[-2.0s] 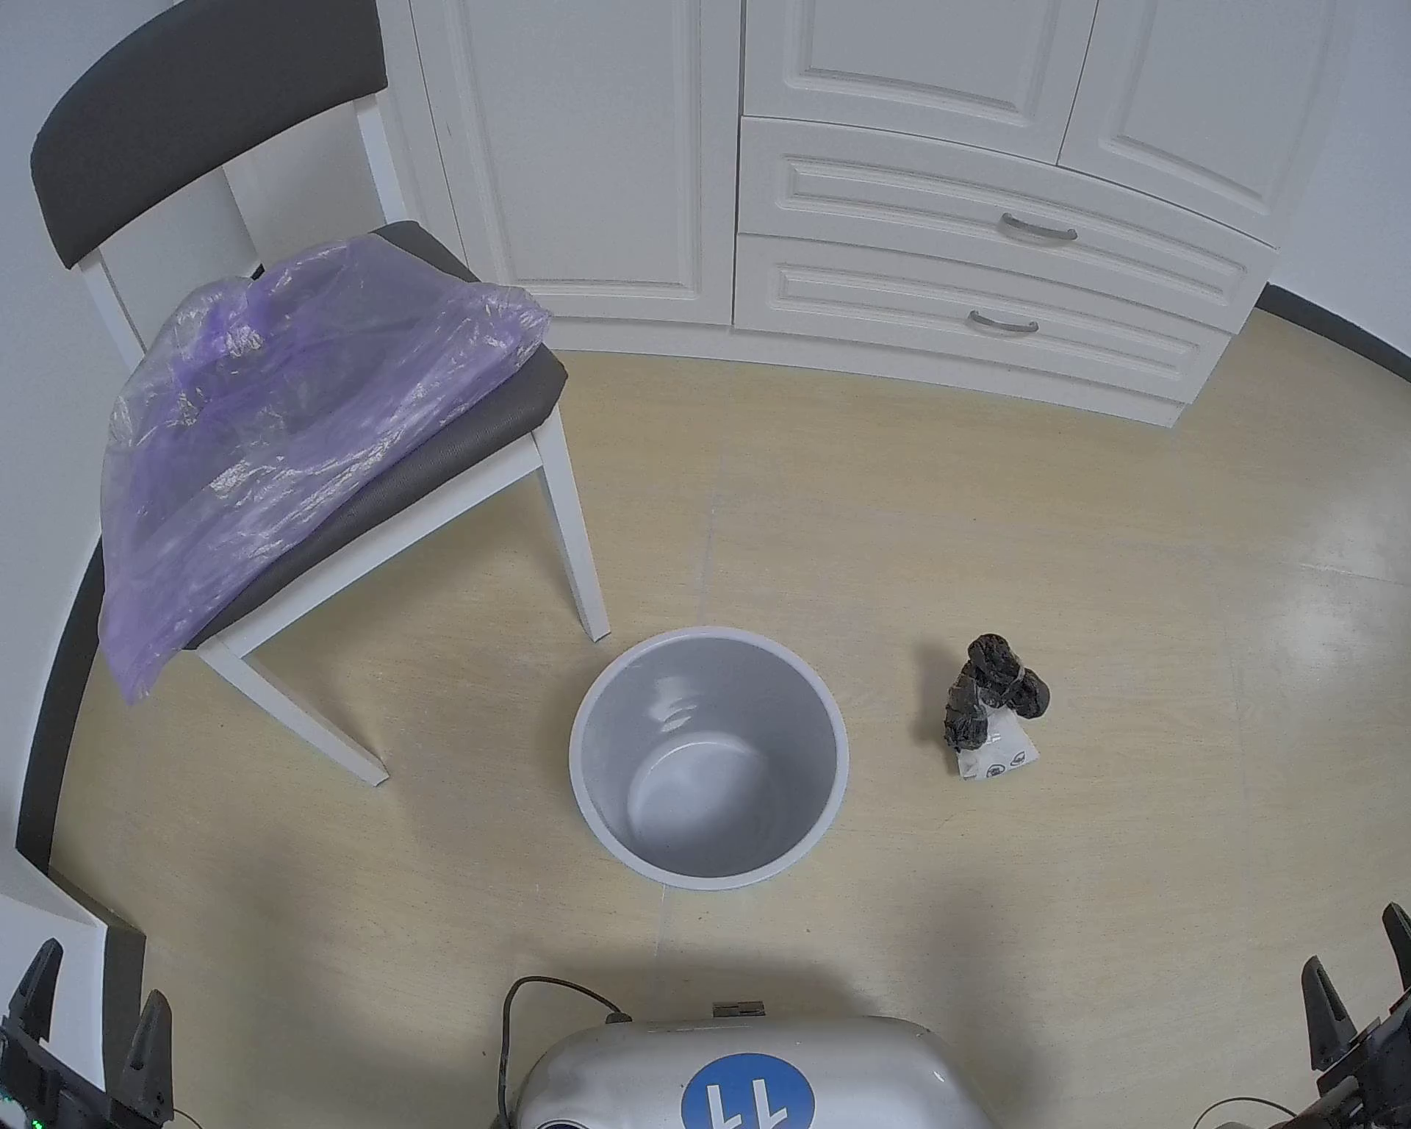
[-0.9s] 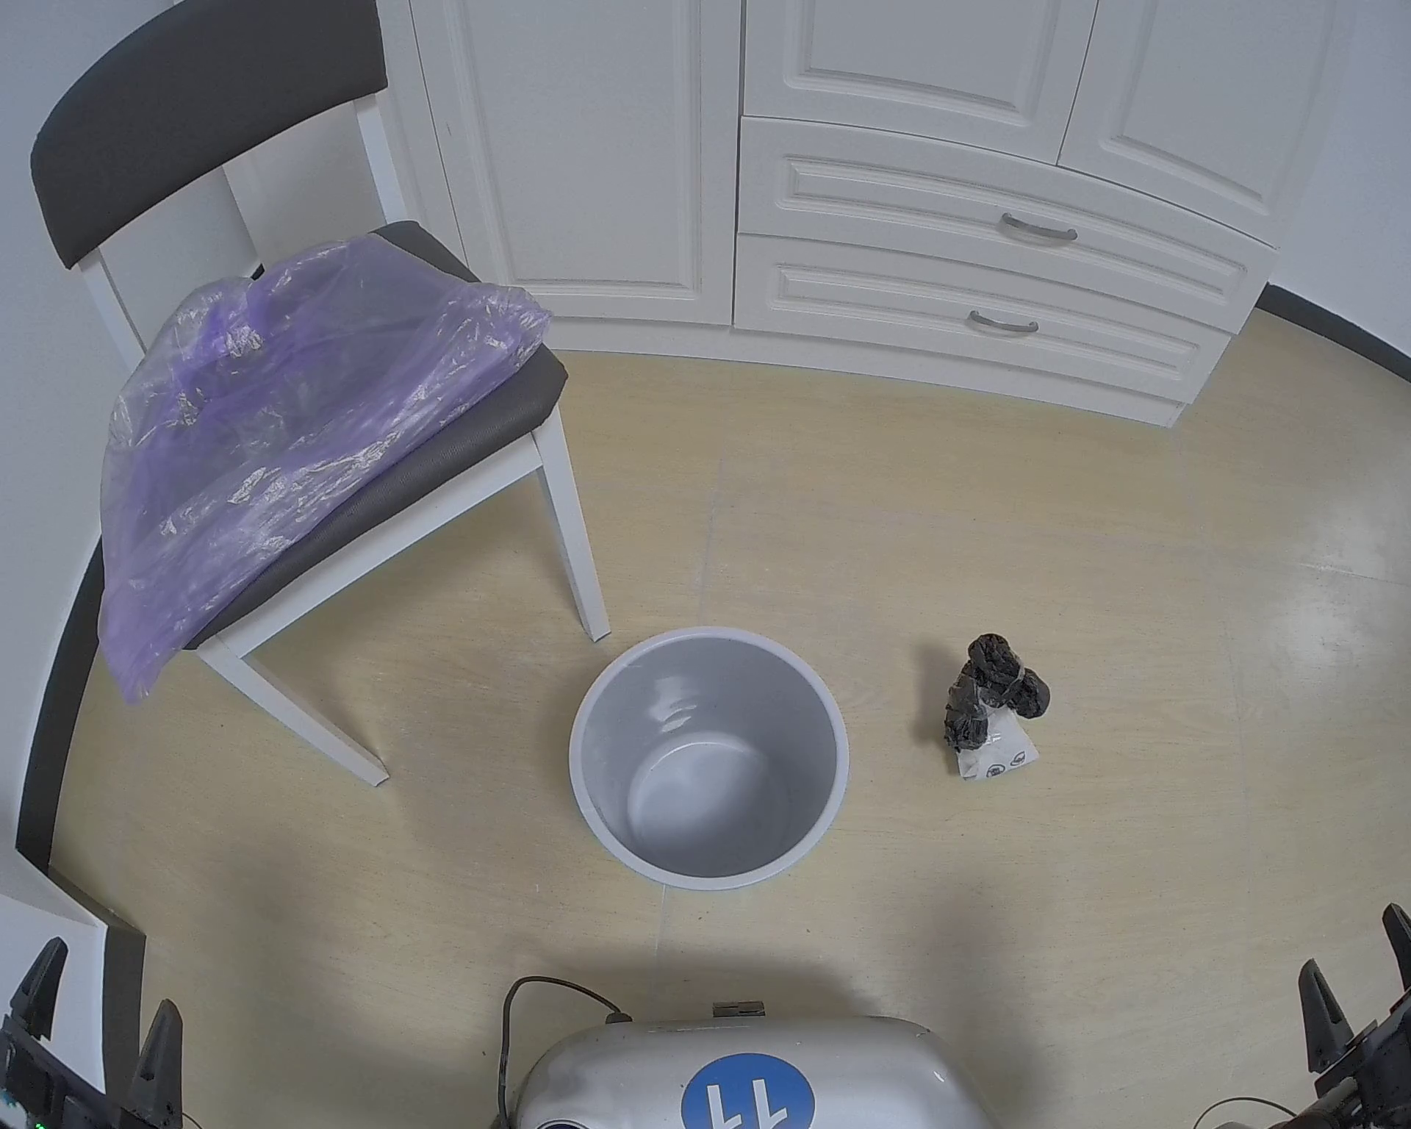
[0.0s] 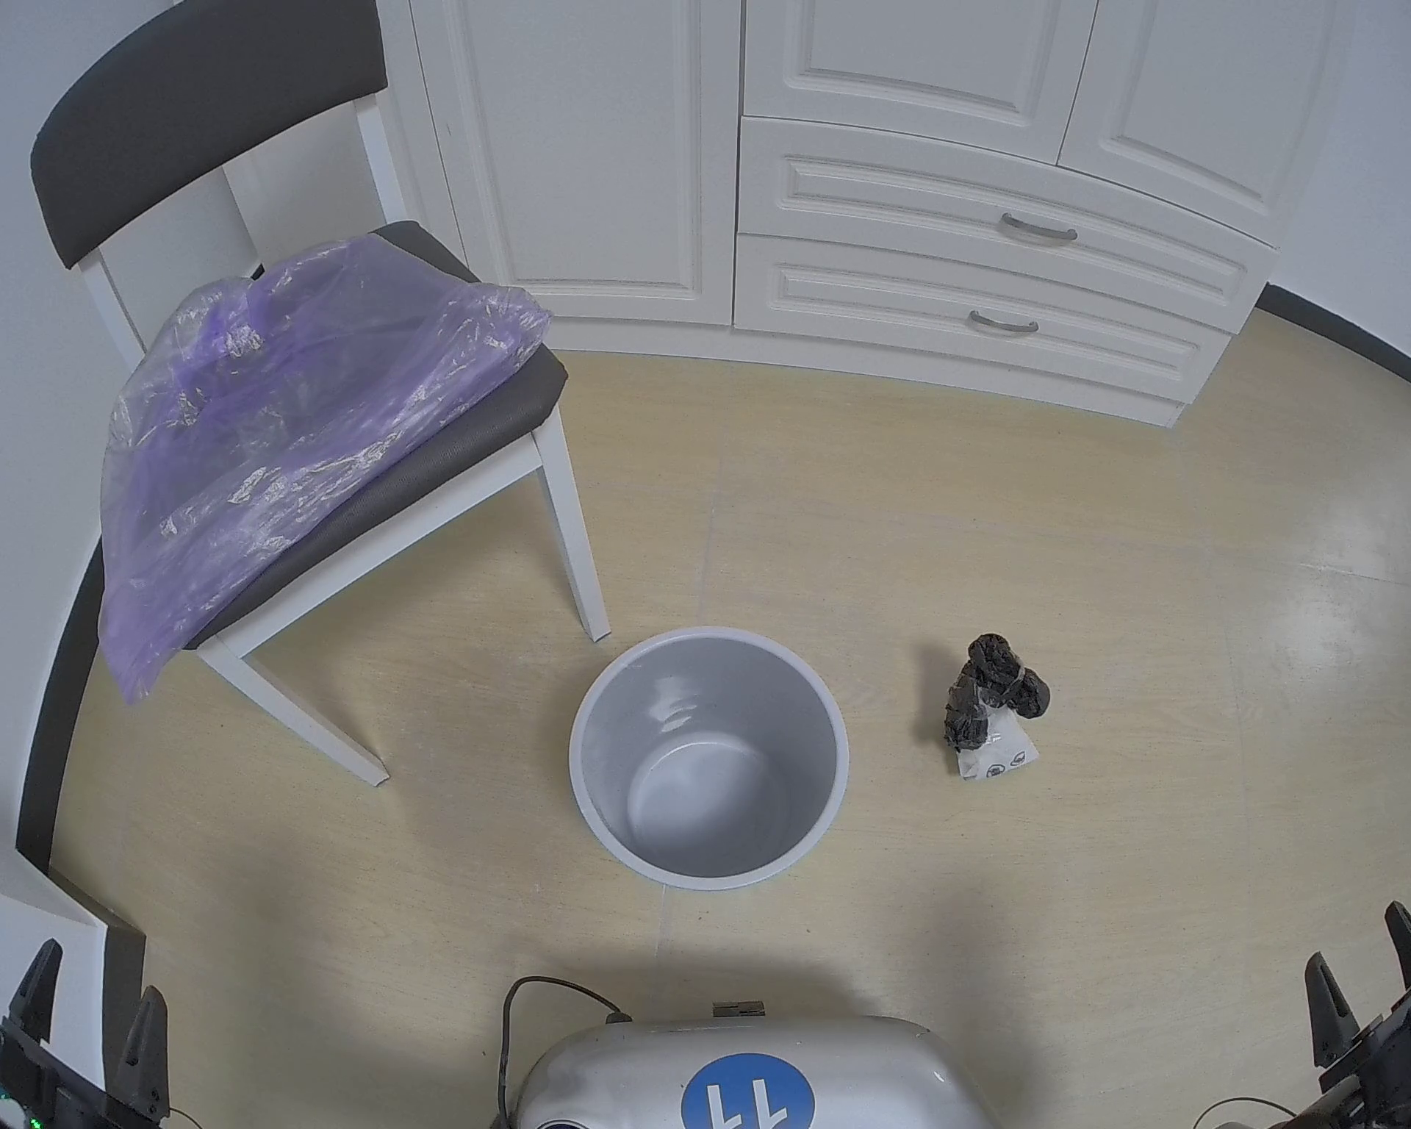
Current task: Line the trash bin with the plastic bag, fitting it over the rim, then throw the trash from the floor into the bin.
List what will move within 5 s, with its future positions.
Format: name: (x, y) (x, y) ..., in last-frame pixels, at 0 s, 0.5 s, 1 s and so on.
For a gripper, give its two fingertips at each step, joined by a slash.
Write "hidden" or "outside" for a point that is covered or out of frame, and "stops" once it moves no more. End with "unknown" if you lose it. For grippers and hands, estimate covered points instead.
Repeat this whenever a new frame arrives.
robot's left gripper: (58, 946)/(153, 989) (53, 934)/(157, 991) (25, 914)/(116, 957) (51, 982)/(169, 1072) (26, 852)/(133, 941) (38, 739)/(143, 789) (24, 720)/(128, 751) (1, 717)/(100, 742) (20, 707)/(117, 731) (34, 696)/(126, 712) (54, 693)/(145, 696)
robot's right gripper: (1316, 959)/(1389, 910) (1316, 958)/(1394, 902) (1373, 900)/outside (1333, 963)/outside (1347, 803)/outside (1304, 585)/(1374, 568) (1229, 517)/(1319, 520) (1112, 476)/(1228, 498) (1032, 426)/(1157, 467) (1003, 437)/(1133, 473) (999, 443)/(1129, 478)

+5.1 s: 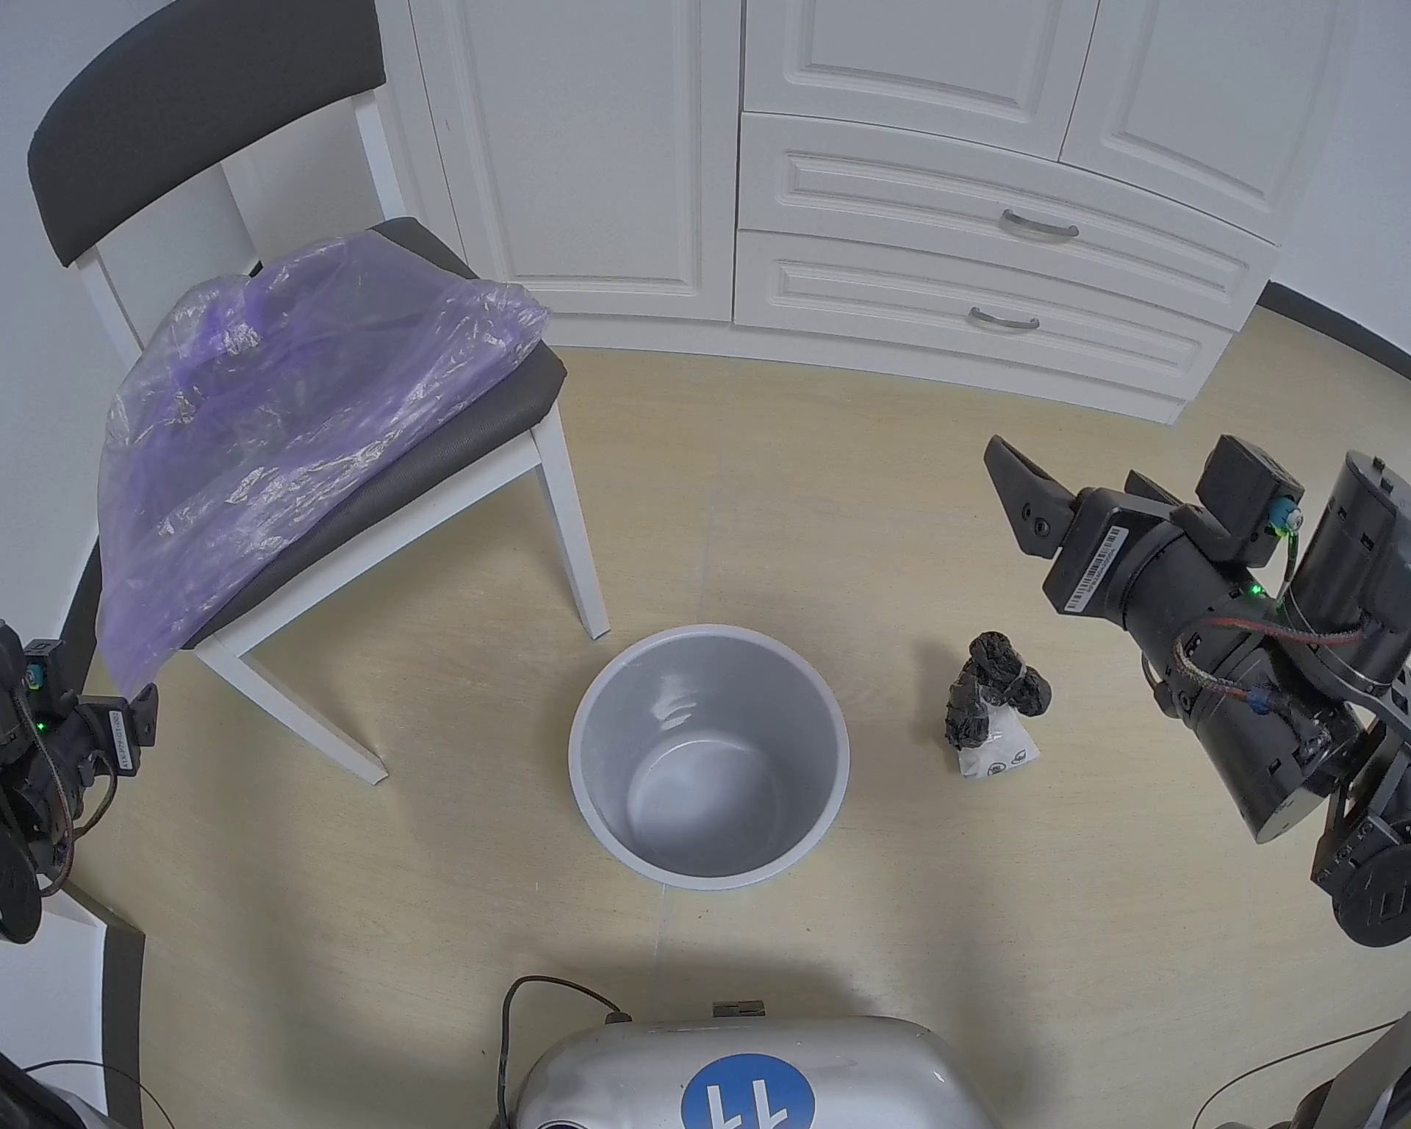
purple plastic bag: (291, 419) (293, 410) (295, 405) (296, 398) (297, 392) (297, 389) (296, 387) (295, 383) (289, 383) (281, 390) (277, 398)
robot's left gripper: (56, 689)/(148, 692) (53, 645)/(142, 630) (53, 633)/(143, 616) (19, 592)/(110, 569) (34, 597)/(123, 573) (61, 628)/(149, 608) (45, 589)/(132, 562) (12, 545)/(99, 511) outside/(79, 471) (30, 488)/(41, 482) (34, 487)/(39, 485)
robot's right gripper: (998, 447)/(1129, 480) (998, 448)/(1130, 481) (1003, 443)/(1134, 477) (1005, 435)/(1136, 471) (1009, 419)/(1138, 459) (1006, 421)/(1136, 461) (1006, 419)/(1136, 460) (1005, 410)/(1135, 453) (989, 407)/(1119, 451) (982, 416)/(1113, 458) (970, 427)/(1104, 466)

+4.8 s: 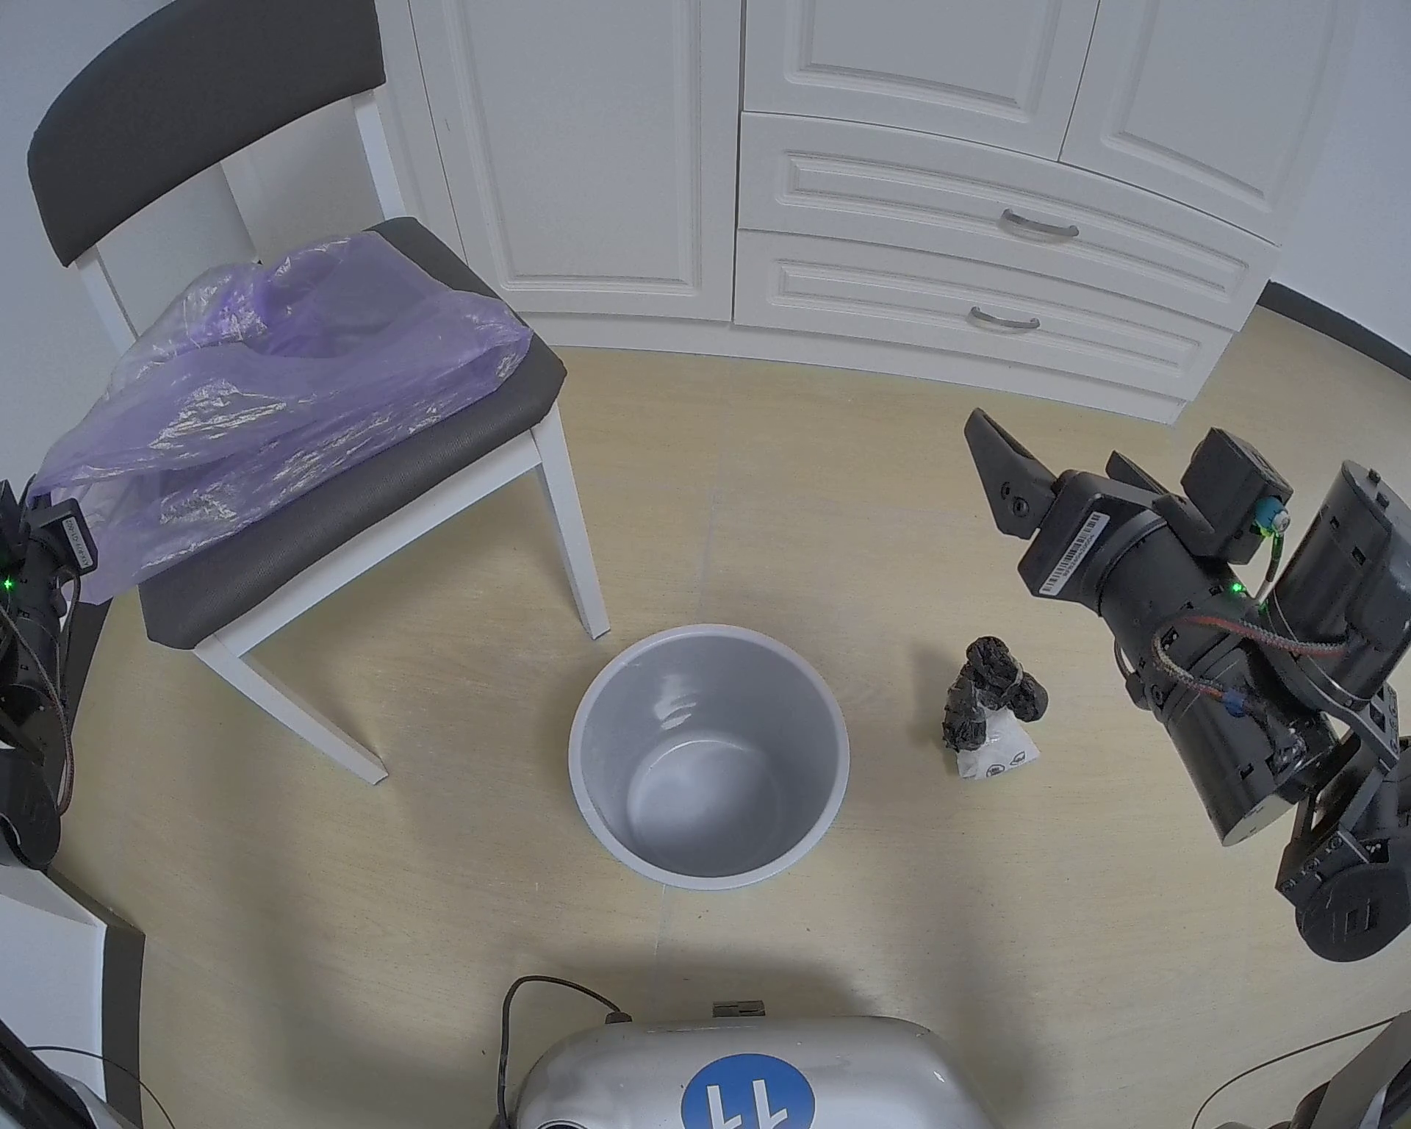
purple plastic bag: (276, 397) (280, 399) (302, 401) (324, 399) (335, 388) (353, 390) (381, 406) (403, 424) (422, 444) (437, 490) (423, 545)
robot's left gripper: (34, 488)/(39, 485) (48, 487)/(53, 485) (125, 494)/(130, 493) (190, 429)/(196, 429) (204, 385)/(211, 385) (198, 338)/(206, 337) (223, 305)/(230, 304) (240, 297)/(248, 296) (282, 312)/(291, 312) (295, 299)/(304, 298) (278, 275)/(287, 274)
robot's right gripper: (979, 420)/(1111, 461) (960, 443)/(1096, 476) (953, 455)/(1101, 473) (906, 463)/(1071, 452) (861, 607)/(1025, 564) (803, 677)/(960, 629) (713, 658)/(875, 626) (674, 655)/(837, 630) (670, 646)/(833, 624) (669, 684)/(826, 655) (674, 717)/(824, 684)

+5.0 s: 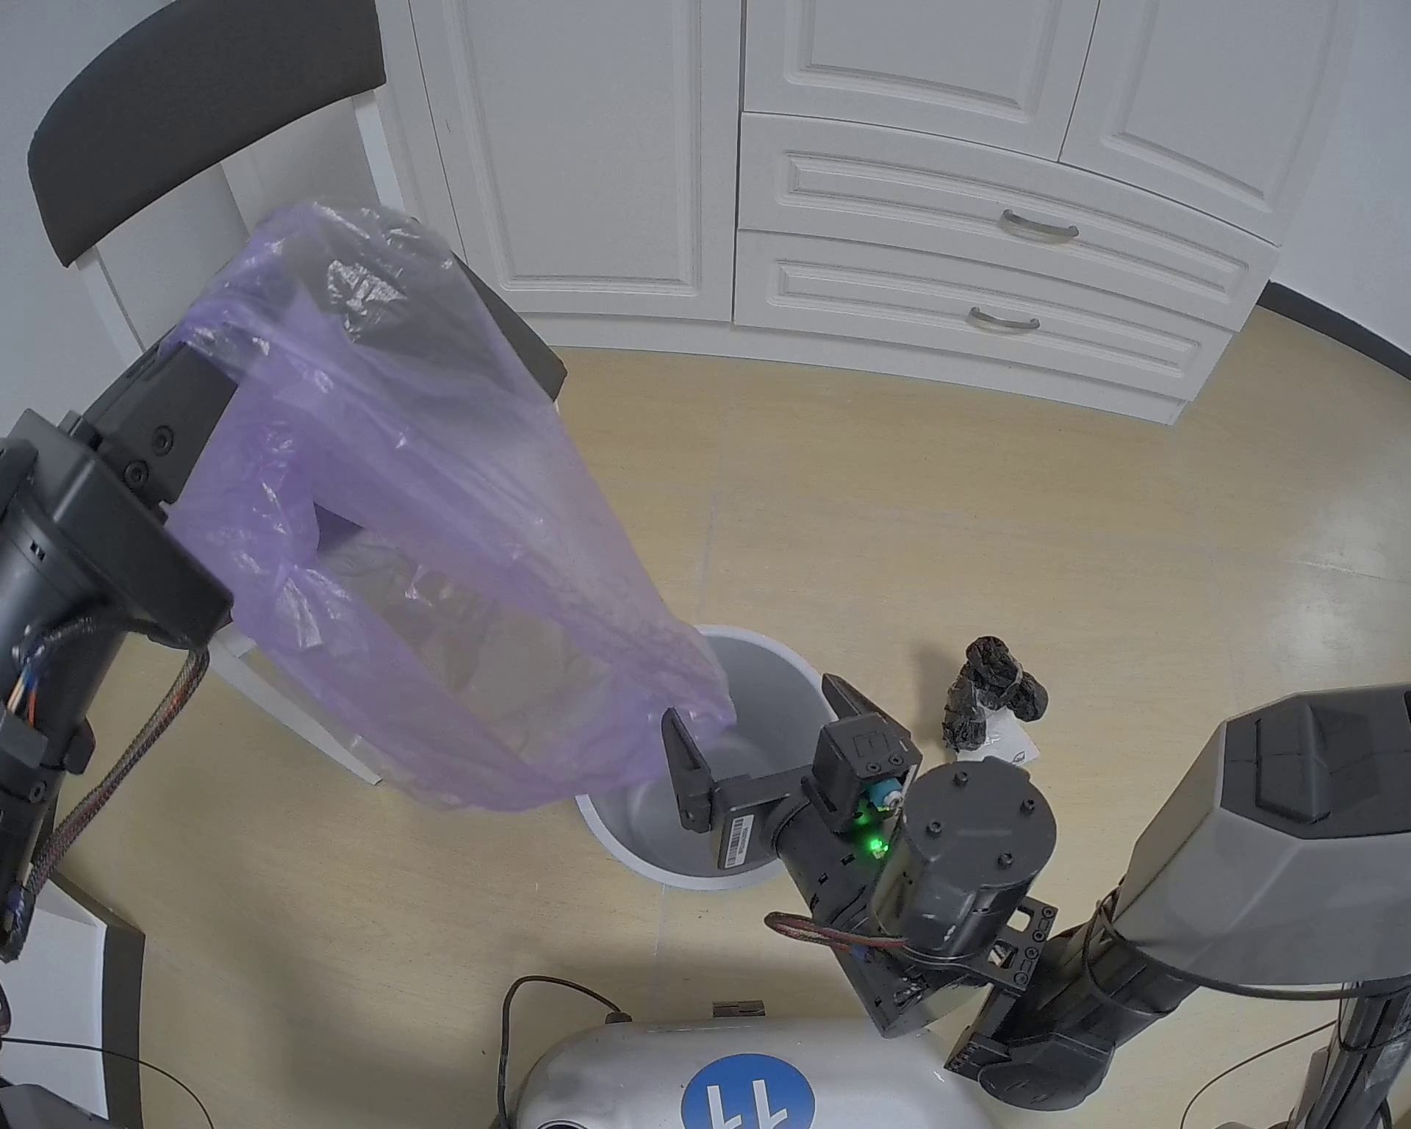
purple plastic bag: (423, 545) (432, 606) (437, 598) (441, 589) (413, 545) (386, 501) (355, 463) (320, 470) (320, 472) (384, 520) (474, 591)
robot's left gripper: (278, 275)/(287, 274) (281, 254)/(290, 253) (279, 253)/(288, 251) (289, 266)/(298, 265) (287, 260)/(296, 258) (195, 158)/(203, 151) (147, 128)/(154, 121) (122, 118)/(128, 110) (119, 120)/(126, 112) (153, 181)/(160, 174) (213, 299)/(221, 296)
robot's right gripper: (674, 717)/(824, 684) (667, 760)/(810, 722) (685, 772)/(818, 735) (700, 749)/(827, 724) (677, 728)/(813, 722) (631, 615)/(763, 661) (594, 610)/(726, 665) (583, 659)/(713, 705) (590, 675)/(707, 718) (689, 628)/(696, 631) (819, 619)/(827, 619)

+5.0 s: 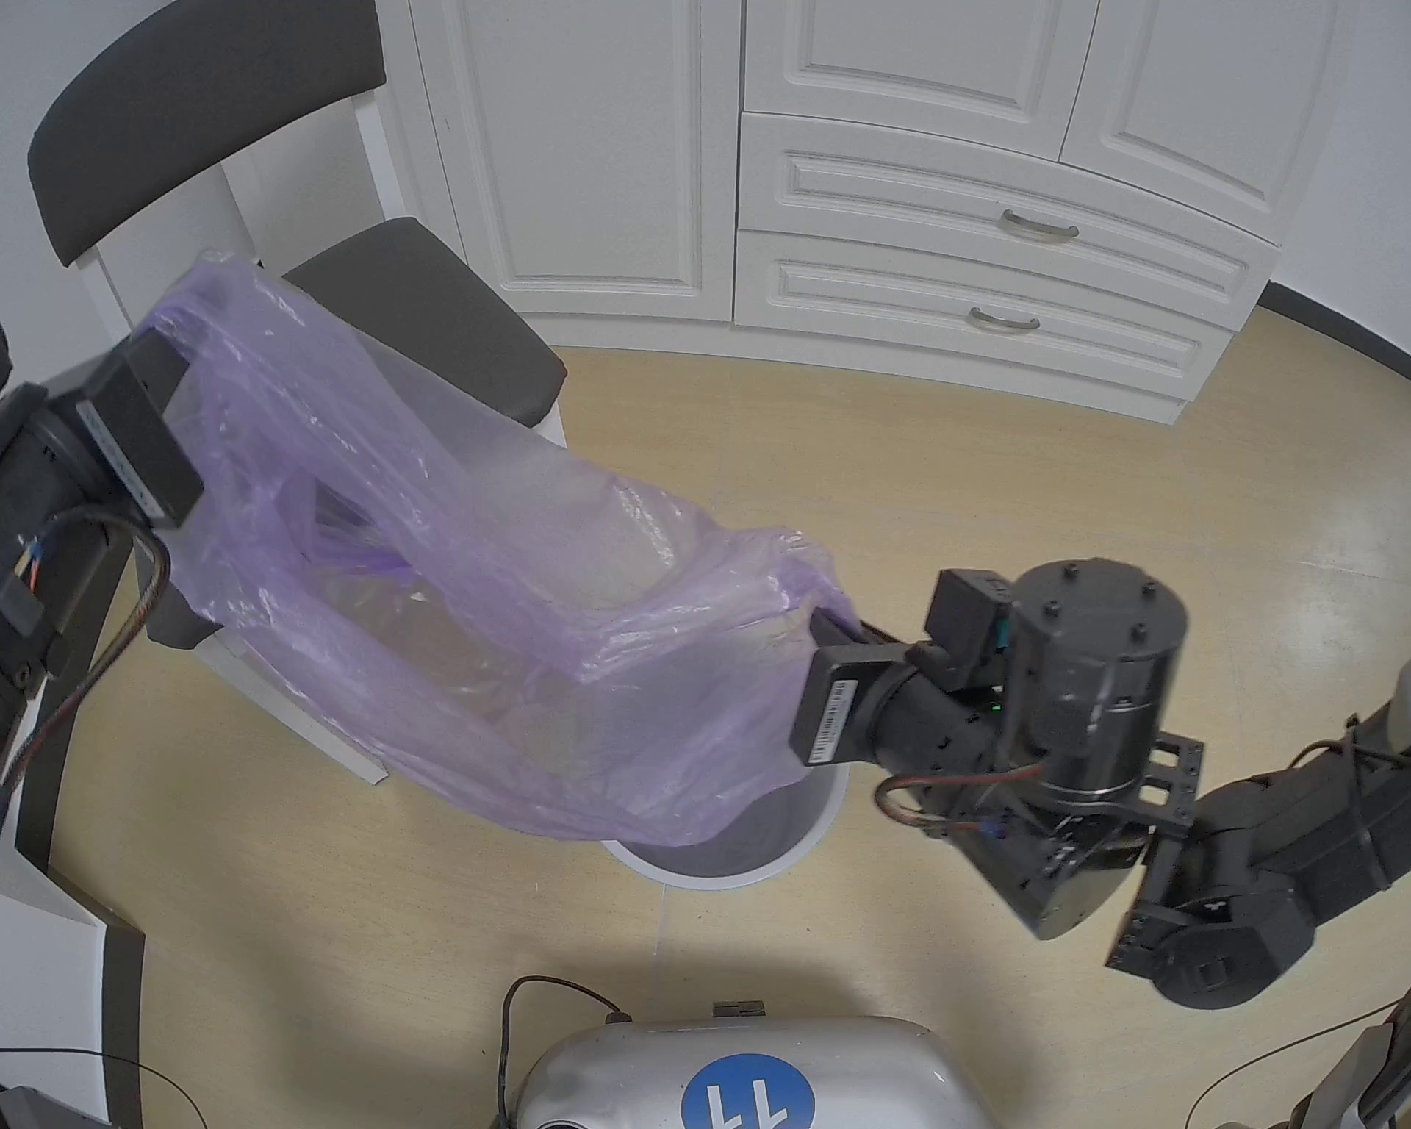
purple plastic bag: (474, 591) (701, 690) (714, 692) (714, 664) (710, 628) (714, 653) (709, 665) (732, 668) (773, 659) (786, 722) (742, 768)
robot's left gripper: (213, 299)/(221, 296) (360, 576)/(369, 580) (353, 606)/(361, 610) (275, 559)/(283, 562) (259, 550)/(266, 553) (235, 540)/(243, 542) (225, 534)/(233, 537) (336, 530)/(344, 532) (483, 506)/(492, 508) (626, 596)/(636, 600) (684, 675)/(695, 680)
robot's right gripper: (819, 619)/(827, 619) (1019, 535)/(1027, 533) (1100, 562)/(1108, 559) (1159, 621)/(1167, 617) (1181, 626)/(1188, 622) (1197, 631)/(1204, 627) (1198, 634)/(1205, 630) (1136, 644)/(1143, 640) (1056, 634)/(1064, 629) (948, 690)/(957, 684) (856, 766)/(864, 760)

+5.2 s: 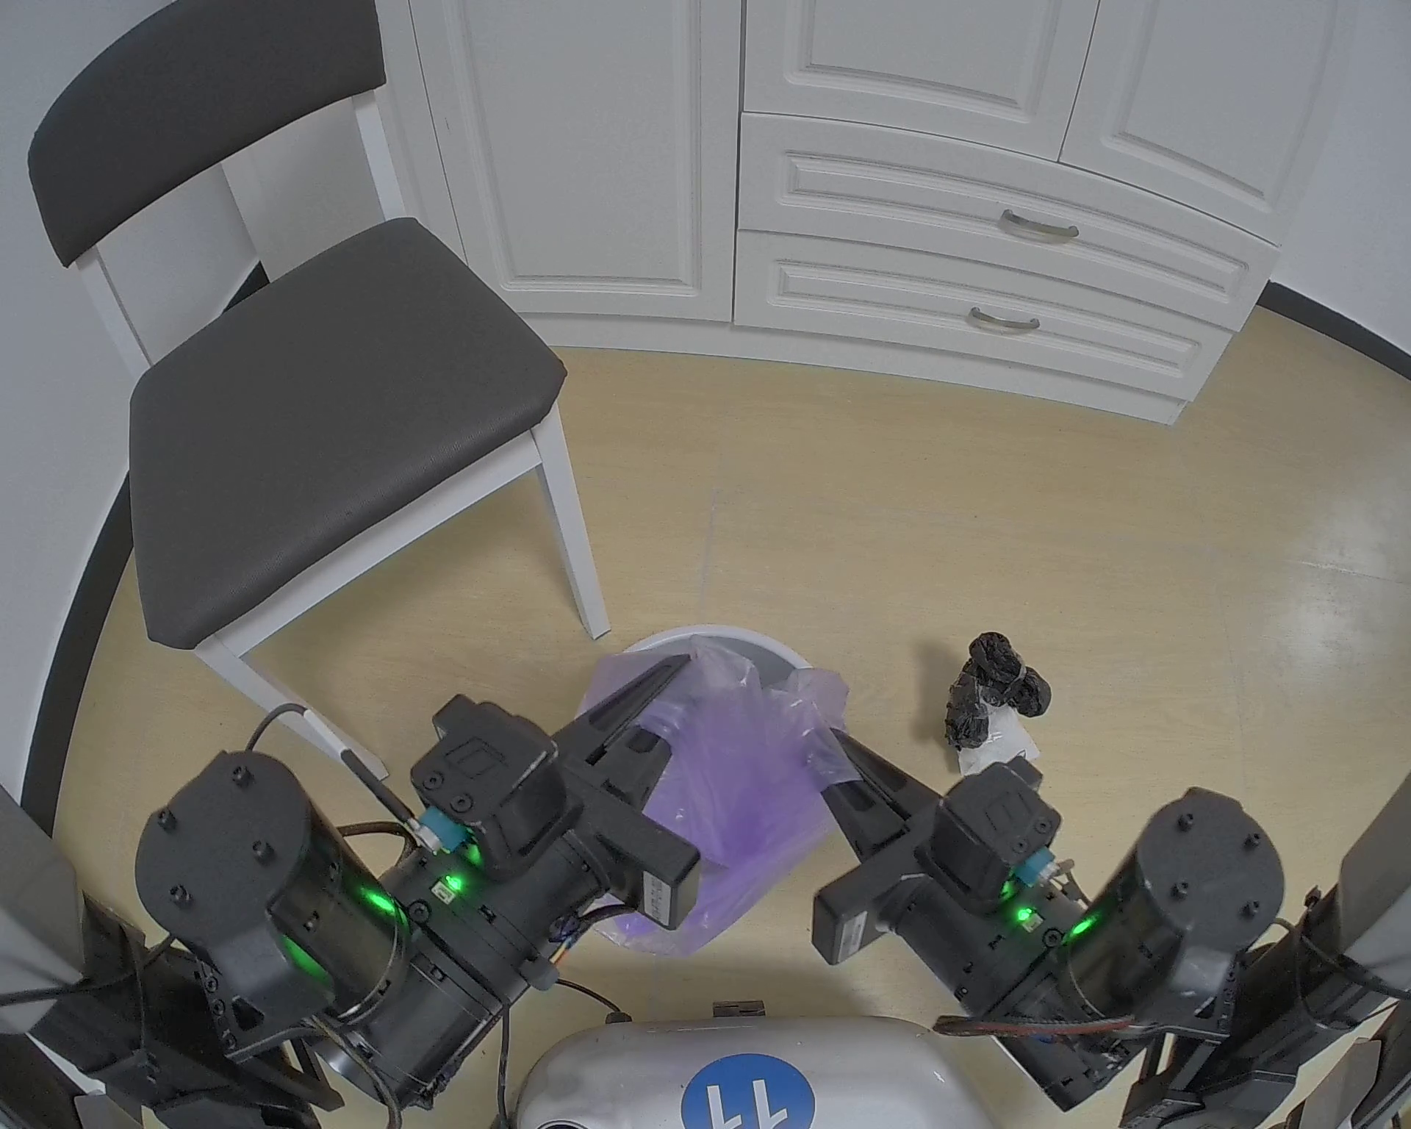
purple plastic bag: (719, 783) (697, 745) (700, 749) (707, 763) (714, 761) (745, 745) (749, 749) (740, 753) (736, 757) (732, 762) (730, 770)
robot's left gripper: (682, 669)/(693, 674) (681, 653)/(691, 657) (698, 664)/(708, 668) (703, 674)/(712, 678) (697, 653)/(706, 656) (712, 610)/(720, 611) (683, 616)/(690, 617) (632, 643)/(638, 644) (610, 680)/(617, 682) (604, 700)/(610, 703) (597, 705)/(603, 707)
robot's right gripper: (813, 745)/(821, 740) (799, 717)/(806, 714) (811, 725)/(818, 721) (795, 733)/(802, 731) (806, 714)/(812, 712) (908, 663)/(914, 661) (927, 659)/(933, 657) (927, 670)/(933, 668) (918, 693)/(923, 690) (904, 685)/(909, 683) (878, 720)/(884, 719)

